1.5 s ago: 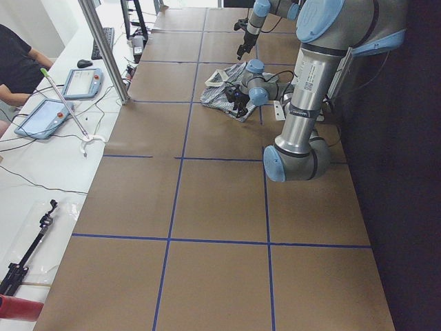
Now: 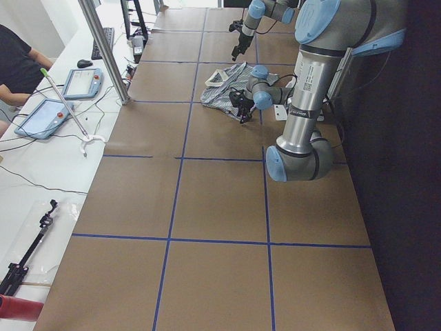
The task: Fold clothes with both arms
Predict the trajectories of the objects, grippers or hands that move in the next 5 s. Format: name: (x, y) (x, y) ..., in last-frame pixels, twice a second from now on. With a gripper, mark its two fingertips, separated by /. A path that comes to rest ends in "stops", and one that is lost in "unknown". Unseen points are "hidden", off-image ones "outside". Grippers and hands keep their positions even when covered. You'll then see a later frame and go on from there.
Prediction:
striped shirt: (229, 92) (228, 93) (226, 95) (223, 98) (215, 103) (207, 109) (203, 112) stops
robot's left gripper: (241, 123)/(239, 117) (240, 120)/(239, 119) (235, 118)/(235, 118) (215, 120)/(215, 119) (175, 122)/(175, 122) (155, 126)/(154, 123) (174, 121)/(174, 114) (185, 125)/(185, 117) (188, 127)/(188, 119) stops
robot's right gripper: (235, 62)/(243, 56) (235, 62)/(243, 56) (235, 63)/(243, 56) (234, 62)/(243, 56) (234, 62)/(242, 56) (234, 63)/(242, 56) (231, 74)/(238, 68) (237, 93)/(239, 83) (241, 100)/(239, 89) (241, 101)/(239, 90) (239, 97)/(236, 86)

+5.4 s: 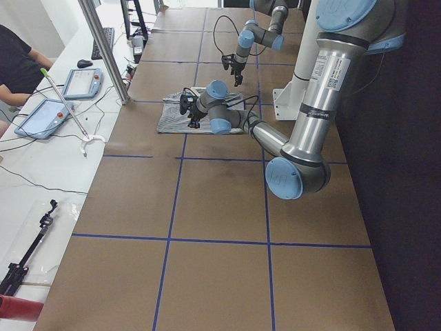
robot's left gripper: (189, 126)/(189, 118) (191, 128)/(191, 119) (195, 129)/(195, 120) (195, 129)/(195, 120) (195, 129)/(195, 120) (195, 129)/(195, 120) (195, 128)/(195, 120) (198, 128)/(198, 119) (202, 127)/(203, 118) stops
robot's right gripper: (237, 88)/(233, 77) (231, 93)/(228, 82) (230, 100)/(227, 89) (230, 101)/(227, 90) (230, 102)/(227, 91) (226, 99)/(224, 88) (224, 91)/(221, 81) (219, 93)/(217, 82) (221, 103)/(219, 92) stops

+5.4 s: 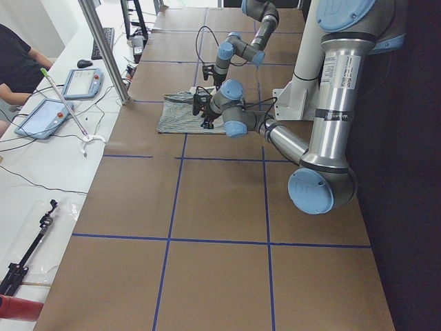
robot's left gripper: (203, 126)/(203, 118) (203, 125)/(203, 117) (203, 123)/(203, 114) (203, 123)/(203, 114) (203, 123)/(203, 114) (203, 123)/(203, 114) (203, 123)/(203, 114) (205, 119)/(205, 110) (226, 115)/(224, 106) (243, 124)/(240, 117) (248, 128)/(244, 121)
robot's right gripper: (218, 98)/(216, 87) (219, 90)/(216, 80) (226, 93)/(228, 84) (232, 95)/(239, 90) (235, 97)/(241, 93) (237, 98)/(241, 95) (239, 97)/(240, 97) (239, 95)/(240, 95) (240, 91)/(240, 91) stops

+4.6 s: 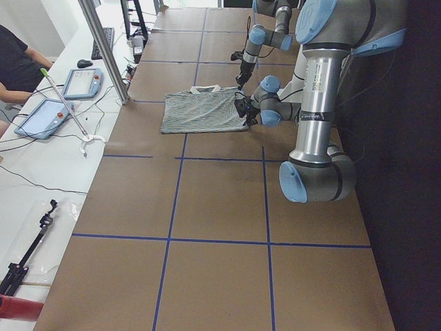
striped shirt: (205, 111) (205, 111) (205, 111) (205, 111) (206, 110) (210, 108) (214, 104) (215, 102) (210, 103) (205, 103) (205, 104)
robot's left gripper: (244, 125)/(241, 117) (248, 128)/(245, 121) (249, 129)/(247, 123) (250, 129)/(249, 126) (249, 126)/(249, 126) (252, 109)/(252, 109) (254, 91)/(254, 91) (231, 93)/(231, 93) (209, 103)/(209, 103) (180, 115)/(179, 110) (177, 108)/(177, 105)
robot's right gripper: (240, 91)/(241, 90) (240, 91)/(241, 90) (240, 90)/(241, 90) (240, 90)/(240, 90) (240, 90)/(240, 89) (245, 82)/(246, 82) (249, 65)/(250, 65) (225, 68)/(226, 68) (202, 75)/(202, 75) (178, 84)/(181, 83) (171, 78)/(181, 75)

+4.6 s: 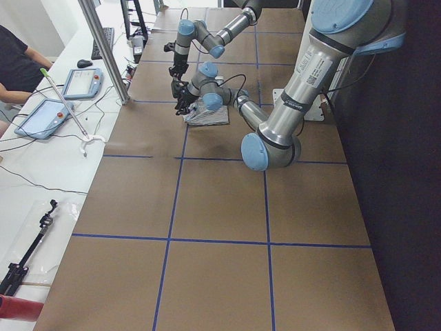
robot's left gripper: (177, 115)/(176, 110) (179, 107)/(179, 104) (198, 103)/(198, 103) (196, 107)/(196, 107) (175, 109)/(175, 109) (168, 105)/(169, 105) (173, 120)/(173, 120) (151, 158)/(151, 158) (144, 186)/(144, 185) (163, 212)/(168, 198) (178, 224)/(184, 200)
robot's right gripper: (176, 83)/(179, 82) (173, 78)/(183, 75) (185, 78)/(195, 75) (189, 79)/(198, 76) (192, 81)/(201, 78) (192, 81)/(201, 78) (190, 62)/(197, 58) (194, 30)/(197, 25) (208, 9)/(209, 3) (212, 14)/(211, 8) (212, 18)/(212, 12)

